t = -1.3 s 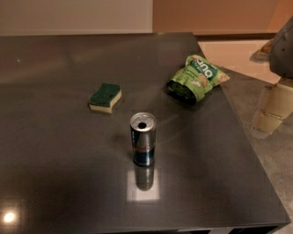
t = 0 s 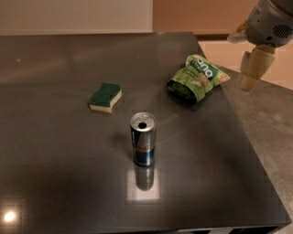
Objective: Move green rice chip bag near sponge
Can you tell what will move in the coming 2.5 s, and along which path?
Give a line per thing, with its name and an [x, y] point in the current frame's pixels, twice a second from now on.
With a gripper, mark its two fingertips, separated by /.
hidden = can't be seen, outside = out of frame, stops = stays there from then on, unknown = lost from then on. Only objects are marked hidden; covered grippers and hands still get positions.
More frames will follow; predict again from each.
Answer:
robot gripper: [228, 39]/[244, 90] [209, 43]/[224, 92] [204, 51]/[222, 100] [205, 67]/[229, 117] [203, 85]/[240, 134] [206, 88]/[242, 136]

